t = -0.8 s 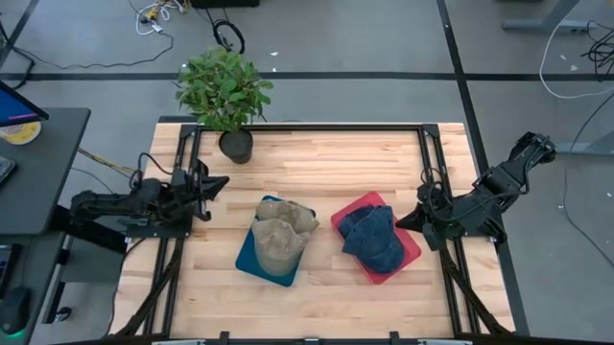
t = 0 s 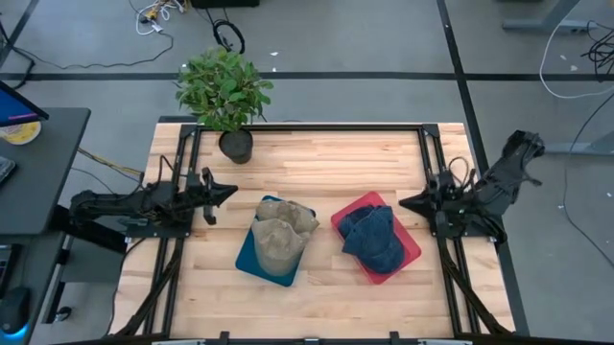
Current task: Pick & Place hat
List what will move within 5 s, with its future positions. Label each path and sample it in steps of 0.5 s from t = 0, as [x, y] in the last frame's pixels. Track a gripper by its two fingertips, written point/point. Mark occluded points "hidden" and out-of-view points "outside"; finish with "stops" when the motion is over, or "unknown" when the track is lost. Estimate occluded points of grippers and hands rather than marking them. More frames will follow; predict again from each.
robot's right gripper: [399, 203]/[399, 203] [405, 192]/[405, 192] [414, 172]/[414, 172] [418, 168]/[418, 168] [420, 163]/[420, 163] [400, 184]/[400, 184] [385, 197]/[385, 197] stops

